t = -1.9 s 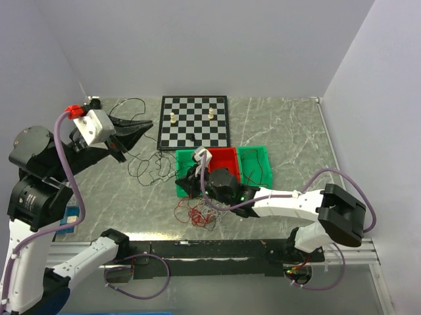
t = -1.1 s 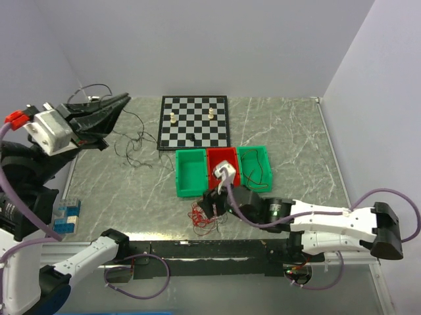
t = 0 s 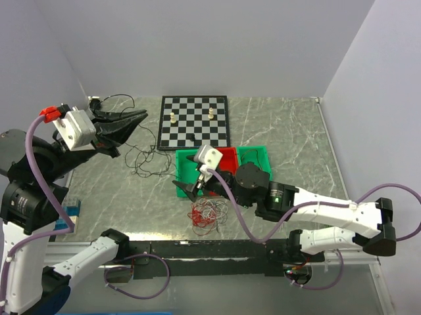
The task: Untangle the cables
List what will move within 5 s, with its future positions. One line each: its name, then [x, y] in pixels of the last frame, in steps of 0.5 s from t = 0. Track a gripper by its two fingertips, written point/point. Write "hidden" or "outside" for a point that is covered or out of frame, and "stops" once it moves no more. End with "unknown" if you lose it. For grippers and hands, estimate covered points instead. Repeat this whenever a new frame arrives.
black cable: [145, 152] [142, 149] [135, 142] [106, 117] [72, 91] [48, 71] [116, 108] [178, 130] [215, 148] [230, 162] [230, 165]
robot's left gripper: [148, 111]/[148, 111] [148, 111]/[148, 111] [134, 95]/[134, 95] [79, 51]/[79, 51] outside outside [109, 59]/[109, 59] [163, 92]/[163, 92] [192, 117]/[192, 117] [198, 141]/[198, 141] [196, 153]/[196, 153]
robot's right gripper: [172, 180]/[185, 158] [173, 171]/[174, 170] [184, 188]/[184, 188] [190, 199]/[190, 199] [191, 200]/[191, 200] [197, 201]/[197, 201] [189, 166]/[189, 166] [222, 136]/[222, 136] [249, 129]/[249, 129] [257, 126]/[257, 126] [258, 126]/[258, 126]

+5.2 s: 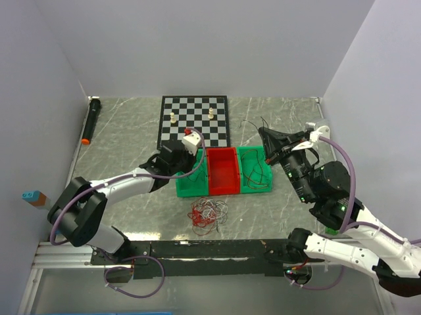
black cable: [230, 165] [232, 167] [219, 166] [197, 169] [196, 171] [195, 173] stops
robot's left gripper: [194, 159]/[196, 161] [188, 157]/[198, 164] [180, 151]/[198, 164] [147, 123]/[170, 134] [120, 127]/[144, 133] [122, 127]/[146, 133] [129, 137]/[151, 141] [132, 143]/[153, 147] stops
robot's right gripper: [257, 127]/[257, 127] [255, 127]/[255, 127] [236, 124]/[236, 124] [203, 118]/[203, 118] [194, 126]/[194, 126] [194, 128]/[194, 128] [189, 150]/[189, 150] [189, 157]/[189, 157] [189, 160]/[189, 160] [187, 165]/[198, 163] [184, 154]/[197, 151]

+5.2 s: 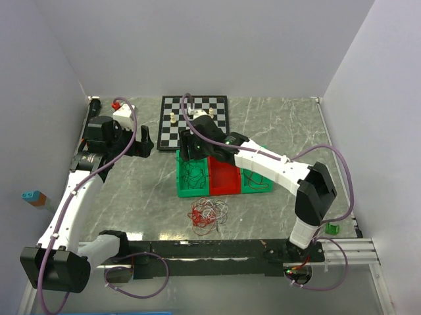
red cable: [201, 218] [201, 218] [201, 218] [201, 218] [201, 218] [201, 218] [201, 218] [201, 218] [201, 216] [200, 210] [200, 207]
robot's left gripper: [131, 140]/[153, 145] [131, 139]/[152, 144] [130, 139]/[152, 144] [130, 139]/[152, 145] [144, 147]/[160, 164] [184, 192]/[184, 215] [197, 199]/[196, 217] [199, 209]/[199, 213] [199, 202]/[199, 202] [196, 179]/[196, 179] [193, 169]/[193, 169]
robot's right gripper: [180, 156]/[193, 152] [181, 165]/[183, 165] [186, 169]/[186, 169] [183, 171]/[192, 169] [191, 156]/[209, 154] [224, 205]/[237, 202] [220, 206]/[232, 203] [219, 206]/[231, 204] [217, 208]/[228, 206] [214, 202]/[226, 198] [204, 204]/[217, 190]

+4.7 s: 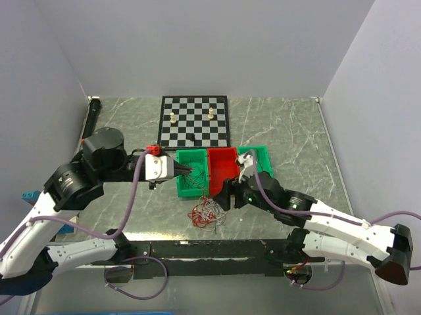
red cable: [200, 207] [200, 207] [201, 207] [212, 202] [222, 198] [237, 194] [236, 194] [232, 189] [227, 181] [223, 179] [236, 183]
red and white cable bundle: [207, 213] [207, 213] [208, 213] [210, 210] [213, 209] [224, 212] [224, 212] [219, 211] [207, 211] [212, 210] [218, 209]
robot's left gripper: [193, 171]/[193, 171] [194, 169]/[194, 169] [195, 167]/[195, 167] [199, 174]/[201, 200] [206, 184]/[208, 207] [215, 187]/[217, 209] [226, 183]/[229, 194] [216, 199]/[216, 199] [171, 207]/[171, 207] [169, 177]/[172, 202] [191, 179]/[194, 199]
robot's right gripper: [213, 198]/[227, 190] [199, 204]/[212, 190] [203, 188]/[204, 187] [224, 175]/[224, 175] [236, 171]/[236, 171] [244, 168]/[244, 168] [236, 173]/[236, 173] [236, 160]/[236, 160] [235, 149]/[235, 149] [232, 148]/[232, 148] [236, 156]/[236, 156]

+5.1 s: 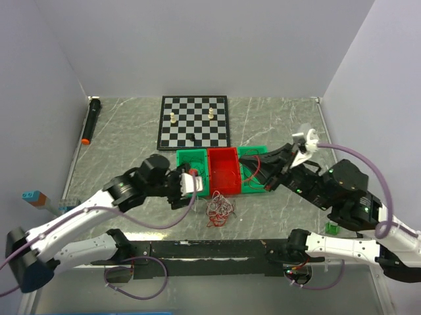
red cable: [237, 183] [260, 182] [284, 185] [294, 182] [299, 144] [337, 116] [344, 109] [341, 120] [338, 151] [349, 136] [334, 102]
red and white cable bundle: [219, 209] [222, 210] [228, 214] [229, 217] [201, 219] [196, 218] [193, 217] [193, 216] [195, 217] stops
robot's left gripper: [193, 180]/[195, 201] [208, 188]/[206, 208] [226, 197]/[222, 217] [235, 211]/[235, 212] [181, 214]/[181, 214] [166, 219]/[166, 219] [161, 220]/[161, 220] [158, 217]/[158, 217] [160, 213]/[160, 215] [167, 199]/[163, 220] [189, 172]/[186, 199]
robot's right gripper: [238, 157]/[238, 157] [261, 158]/[261, 158] [284, 156]/[284, 156] [296, 154]/[296, 154] [328, 107]/[328, 107] [395, 55]/[395, 55] outside outside outside outside [368, 40]/[368, 40]

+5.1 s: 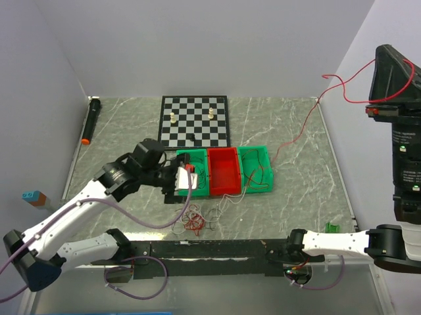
red cable: [332, 98] [332, 102] [332, 106] [333, 110] [343, 132] [353, 151] [372, 156] [391, 161] [386, 153] [339, 122] [292, 91]
robot's left gripper: [193, 171]/[191, 198] [230, 183]/[227, 209] [239, 203]/[233, 228] [242, 194]/[243, 210] [221, 209]/[221, 209] [193, 224]/[193, 224] [183, 227]/[183, 227] [173, 225]/[173, 225] [176, 219]/[176, 219] [198, 201]/[198, 201] [192, 205]/[192, 205]
robot's right gripper: [370, 41]/[370, 41] [385, 38]/[385, 38] [377, 40]/[377, 40] [371, 43]/[371, 43] [420, 36]/[420, 36] outside outside outside outside [364, 29]/[364, 29] [308, 34]/[308, 34]

